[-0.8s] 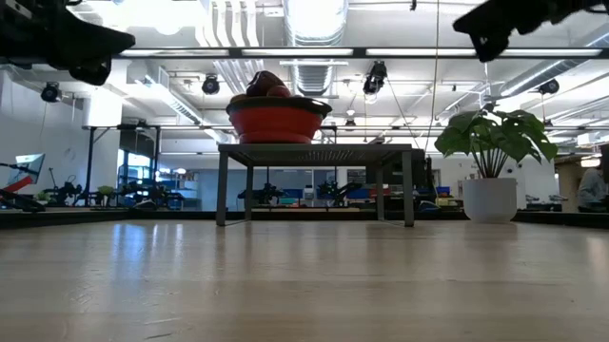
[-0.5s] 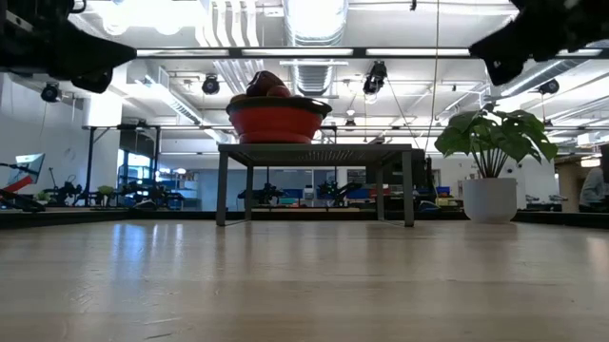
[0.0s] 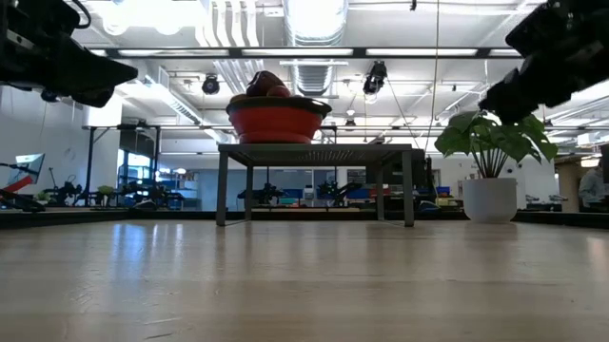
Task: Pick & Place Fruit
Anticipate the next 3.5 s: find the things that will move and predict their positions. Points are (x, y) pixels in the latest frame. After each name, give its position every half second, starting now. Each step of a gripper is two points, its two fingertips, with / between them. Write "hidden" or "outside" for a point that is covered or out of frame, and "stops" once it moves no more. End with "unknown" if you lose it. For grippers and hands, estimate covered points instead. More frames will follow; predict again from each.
robot's right gripper: (479, 105)/(479, 105) (493, 153)/(493, 153) (499, 170)/(499, 170) stops

